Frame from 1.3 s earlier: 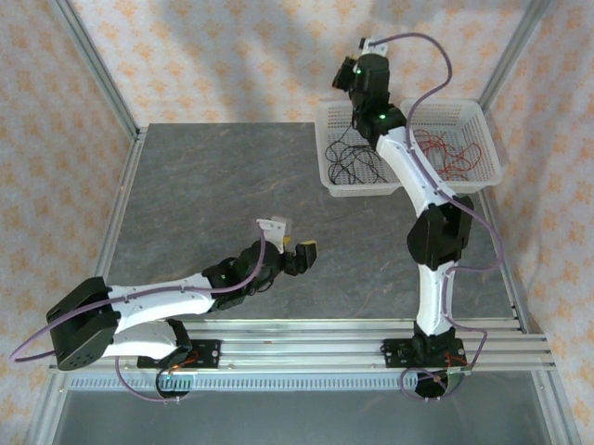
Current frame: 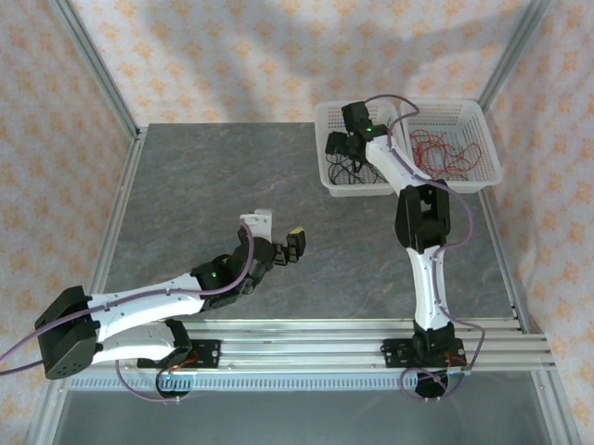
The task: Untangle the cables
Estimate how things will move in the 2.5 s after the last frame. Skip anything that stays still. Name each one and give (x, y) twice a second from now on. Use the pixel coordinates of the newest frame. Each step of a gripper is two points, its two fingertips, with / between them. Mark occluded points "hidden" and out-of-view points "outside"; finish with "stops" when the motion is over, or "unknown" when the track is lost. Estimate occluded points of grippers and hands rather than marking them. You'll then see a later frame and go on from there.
robot's left gripper: (264, 225)/(298, 229) (238, 211)/(274, 209) (209, 211)/(243, 205) (149, 234)/(179, 218) (154, 228)/(184, 216) (155, 207)/(188, 196)
robot's right gripper: (334, 148)/(360, 154) (347, 114)/(380, 119) (379, 104)/(416, 111) (408, 188)/(444, 198) (425, 216)/(456, 231) (406, 198)/(436, 206)

